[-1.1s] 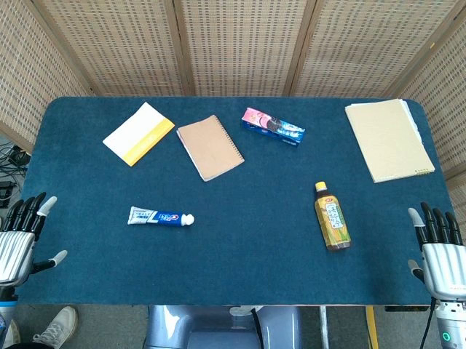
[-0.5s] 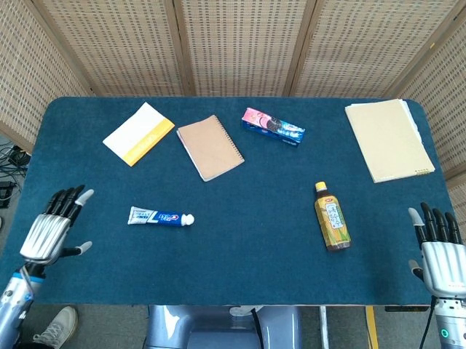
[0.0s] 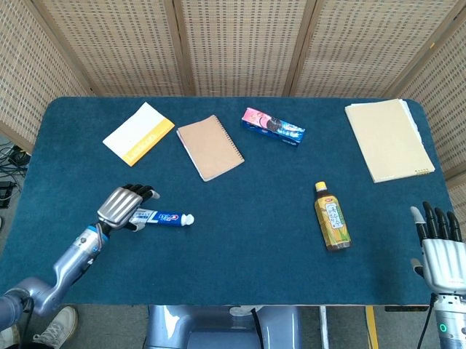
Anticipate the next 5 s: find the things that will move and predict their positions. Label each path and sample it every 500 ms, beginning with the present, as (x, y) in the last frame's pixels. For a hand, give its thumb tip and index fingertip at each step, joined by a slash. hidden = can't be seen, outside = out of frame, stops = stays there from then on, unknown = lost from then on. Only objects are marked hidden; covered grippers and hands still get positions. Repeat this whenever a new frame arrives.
blue and white toothpaste tube: (159, 217) (159, 217) (159, 218) (159, 218) (161, 214) (164, 205) (197, 195) (220, 189) (235, 188) (247, 187) (254, 188)
left robot hand: (143, 226)/(159, 197) (155, 226)/(169, 205) (153, 227)/(164, 208) (153, 226)/(162, 211) (155, 220)/(161, 208) (159, 212)/(164, 199) (192, 203)/(195, 189) (216, 197)/(219, 183) (232, 196)/(235, 182) (242, 195)/(245, 181) (250, 196)/(253, 182)
right robot hand: (412, 259)/(411, 207) (415, 259)/(416, 207) (417, 258)/(419, 206) (417, 258)/(419, 206) (415, 257)/(416, 205) (410, 255)/(411, 203) (383, 235)/(381, 181) (328, 198)/(336, 140) (275, 169)/(285, 120) (248, 157)/(256, 129) (226, 162)/(236, 132)

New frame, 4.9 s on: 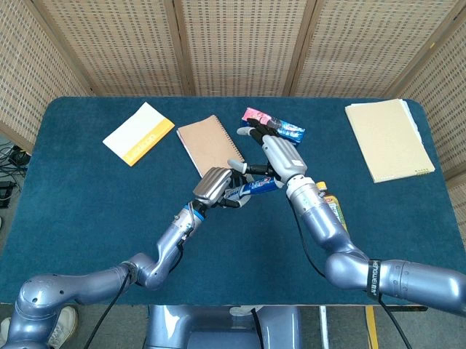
blue and white toothpaste tube: (253, 188) (256, 188) (256, 188) (256, 185) (256, 183) (257, 183) (258, 184) (260, 185) (255, 182) (226, 186) (208, 210)
left robot hand: (249, 196)/(252, 182) (253, 196)/(256, 182) (254, 195)/(257, 181) (255, 193)/(258, 179) (255, 191)/(258, 177) (258, 190)/(259, 176) (261, 190)/(261, 176) (264, 191)/(264, 177) (257, 188)/(257, 174) (226, 192)/(229, 179) (190, 209)/(200, 167)
right robot hand: (228, 161)/(237, 132) (221, 164)/(231, 133) (234, 158)/(245, 129) (242, 157)/(250, 128) (243, 155)/(252, 126) (245, 147)/(253, 121) (248, 142)/(254, 118) (249, 142)/(255, 117) (256, 140)/(262, 112) (282, 142)/(293, 111) (320, 176)/(335, 130)

